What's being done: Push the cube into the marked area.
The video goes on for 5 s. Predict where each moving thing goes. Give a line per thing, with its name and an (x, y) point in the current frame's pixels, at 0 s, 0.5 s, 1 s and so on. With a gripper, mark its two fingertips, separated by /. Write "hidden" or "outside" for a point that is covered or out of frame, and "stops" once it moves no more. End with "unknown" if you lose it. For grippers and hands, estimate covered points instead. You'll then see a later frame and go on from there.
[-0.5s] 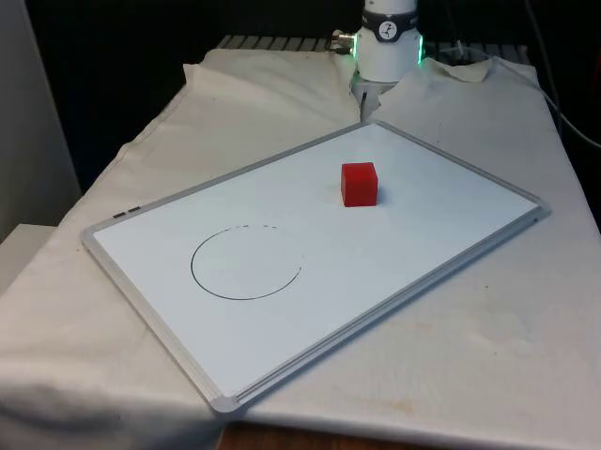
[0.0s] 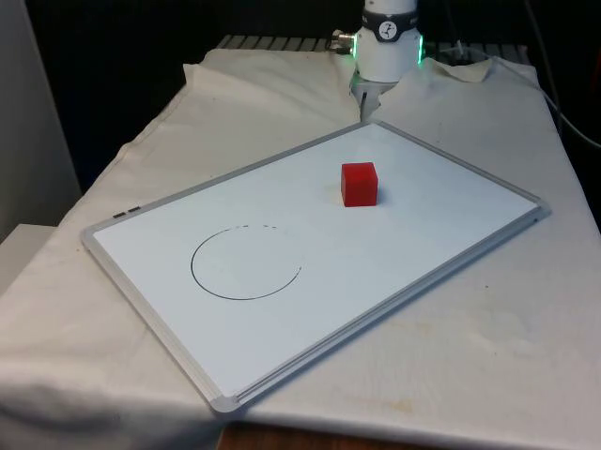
red cube: (360, 184) (360, 184) (360, 184) (360, 184) (360, 184) (360, 184) (360, 184) (360, 184) (358, 185) (344, 194) (330, 203)
black robot gripper: outside outside outside (383, 78)/(389, 78) (391, 109)/(397, 109) (397, 138)/(403, 138) (397, 160)/(403, 160) (392, 180)/(397, 180) (377, 178)/(381, 179) (360, 185)/(365, 186) (344, 192)/(349, 194)

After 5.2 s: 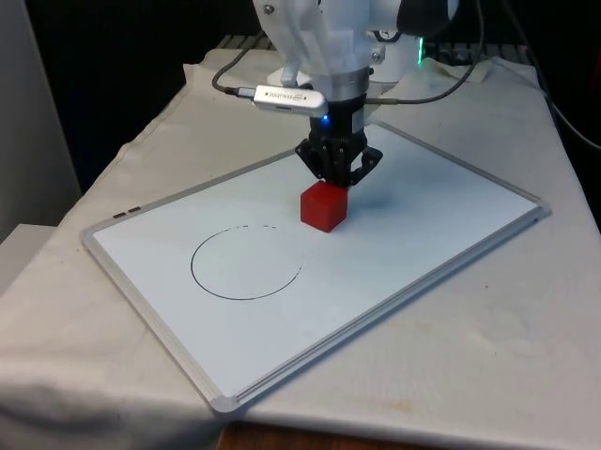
red cube: (324, 206) (318, 210) (312, 213) (304, 219) (293, 226) (280, 232) (267, 239) (257, 247) (253, 250) stops
black robot gripper: (337, 195)/(343, 197) (333, 199)/(339, 201) (330, 204)/(336, 206) (323, 210)/(328, 211) (314, 220)/(320, 221) (299, 222)/(305, 224) (289, 221)/(294, 223) (284, 220)/(290, 222) (294, 207)/(300, 209) (313, 187)/(318, 189) (324, 175)/(330, 177)

